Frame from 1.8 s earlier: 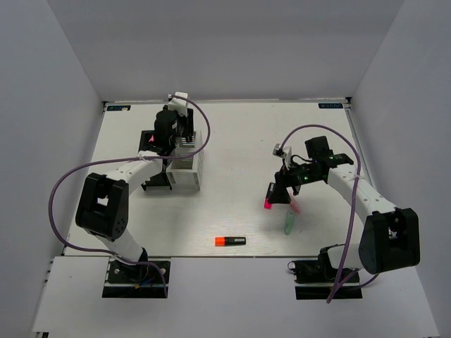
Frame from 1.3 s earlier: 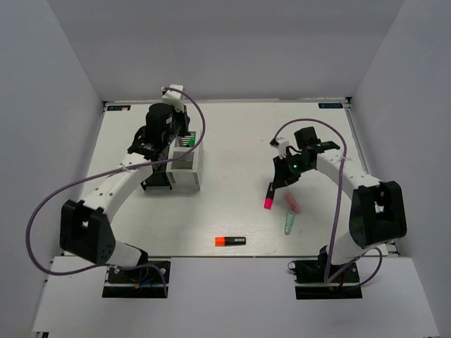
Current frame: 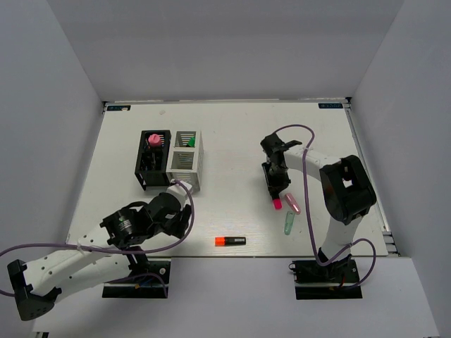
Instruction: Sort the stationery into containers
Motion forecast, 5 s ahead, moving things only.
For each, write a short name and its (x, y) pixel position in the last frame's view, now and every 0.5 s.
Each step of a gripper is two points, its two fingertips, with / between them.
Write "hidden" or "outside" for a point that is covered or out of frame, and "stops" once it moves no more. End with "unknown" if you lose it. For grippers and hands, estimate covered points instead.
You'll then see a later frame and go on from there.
pink-capped black highlighter: (274, 196) (240, 162) (201, 133) (185, 130) (183, 140) (183, 144) stops
orange-capped black highlighter: (230, 241) (230, 241) (230, 241) (230, 241) (230, 241) (230, 241) (230, 241) (230, 241) (230, 241) (231, 239) (230, 197)
robot's left gripper: (173, 217)/(187, 225) (171, 221)/(185, 227) (167, 223)/(181, 228) (167, 224)/(181, 229) (171, 226)/(184, 231) (198, 229)/(199, 229) (215, 222)/(221, 238) (229, 225)/(233, 241) (230, 233)/(233, 248) (235, 237)/(236, 242) (232, 185)/(236, 189)
robot's right gripper: (271, 193)/(277, 192) (235, 161)/(237, 157) (192, 125)/(193, 119) (179, 126)/(180, 121) (178, 138)/(180, 129) (193, 114)/(199, 105) (277, 194)/(277, 194) (285, 200)/(286, 199) (289, 194)/(290, 193) (291, 193)/(292, 192) (287, 197)/(294, 193)

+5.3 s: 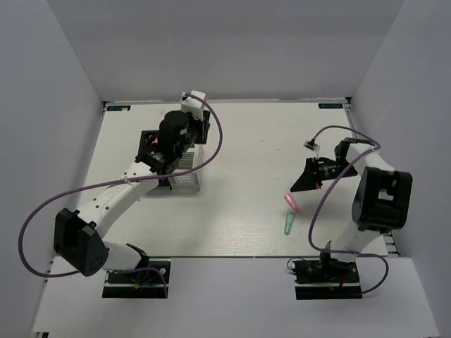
translucent pink tube: (292, 204) (292, 204) (292, 204) (292, 204) (292, 204) (292, 204) (292, 204) (294, 202) (295, 201) (254, 167) (202, 151)
robot's left gripper: (202, 123)/(208, 124) (185, 114)/(191, 115) (181, 123)/(187, 123) (176, 127)/(193, 126) (196, 120)/(198, 120) (195, 215)/(206, 222) (191, 226)/(202, 235) (187, 225)/(198, 233) (183, 223)/(194, 231) (176, 218)/(189, 226) (164, 204)/(178, 210)
robot's right gripper: (291, 190)/(291, 190) (291, 185)/(292, 184) (292, 185)/(292, 183) (292, 190)/(293, 179) (301, 199)/(312, 184) (304, 187)/(306, 187) (287, 204)/(297, 199) (289, 207)/(299, 200) (293, 204)/(297, 201) (258, 173)/(260, 169) (203, 158)/(205, 154)

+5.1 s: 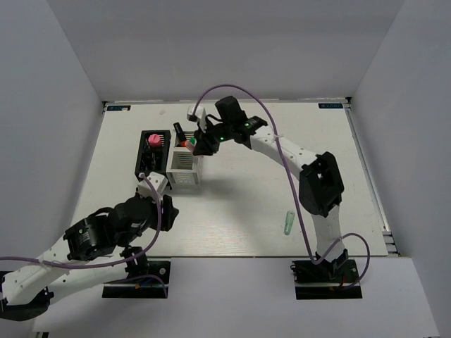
translucent pink tube: (193, 149) (179, 142) (183, 159) (185, 164) (185, 167) (185, 167) (185, 167) (185, 167) (185, 167) (185, 167) hidden
robot's left gripper: (164, 204)/(178, 209) (164, 203)/(179, 209) (164, 205)/(178, 211) (182, 206)/(182, 206) (228, 198)/(243, 208) (276, 206)/(290, 213) (284, 216)/(298, 221) (286, 220)/(298, 226) (283, 221)/(288, 223) (241, 210)/(246, 212) (191, 161)/(198, 161)
robot's right gripper: (194, 153)/(195, 148) (178, 147)/(179, 143) (180, 160)/(181, 154) (180, 145)/(180, 145) (283, 152)/(288, 150) (310, 172)/(319, 172) (315, 174)/(323, 176) (317, 173)/(325, 175) (319, 171)/(327, 174) (316, 171)/(325, 175) (310, 176)/(310, 176)

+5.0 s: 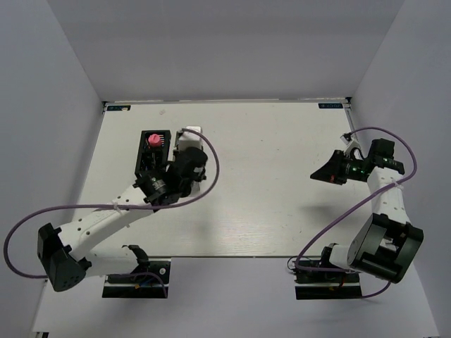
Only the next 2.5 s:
translucent green tube: hidden (178, 154) (179, 151) (182, 158) (184, 164) (185, 166)
robot's left gripper: (195, 162)/(201, 163) (178, 159)/(183, 159) (180, 152)/(185, 152) (181, 159)/(186, 160) (176, 160)/(188, 162) (180, 164)/(200, 171)

